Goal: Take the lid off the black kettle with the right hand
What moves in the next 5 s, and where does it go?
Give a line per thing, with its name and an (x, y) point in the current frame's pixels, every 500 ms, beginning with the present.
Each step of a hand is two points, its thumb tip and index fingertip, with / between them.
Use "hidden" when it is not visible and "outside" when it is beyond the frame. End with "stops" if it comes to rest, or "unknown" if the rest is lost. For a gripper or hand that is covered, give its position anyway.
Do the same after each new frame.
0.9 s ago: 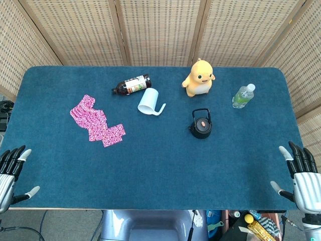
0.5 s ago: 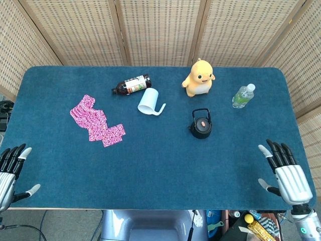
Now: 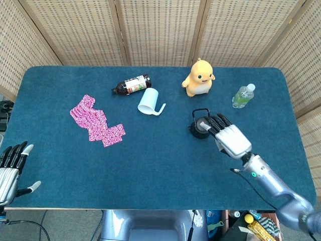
black kettle: (201, 126) (201, 126) (204, 127) (215, 128) (217, 129) stops
black kettle lid with brown knob: (203, 125) hidden hidden (218, 128) stops
right robot hand: (217, 142)/(201, 124) (195, 129)/(183, 116) (204, 128)/(196, 115) (221, 130)/(216, 116) (224, 133)/(215, 111) (220, 129)/(215, 113) (218, 129)/(214, 117) (217, 130)/(213, 120) (217, 129)/(213, 121) stops

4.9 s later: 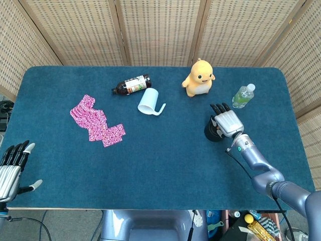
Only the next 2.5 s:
black kettle lid with brown knob: (218, 128) (218, 127) (216, 127) (208, 138) (203, 152) (204, 156)
right robot hand: (218, 130)/(214, 124) (219, 129)/(215, 123) (215, 129)/(212, 122) (208, 140)/(202, 132) (205, 154)/(192, 139) (220, 160)/(205, 135)

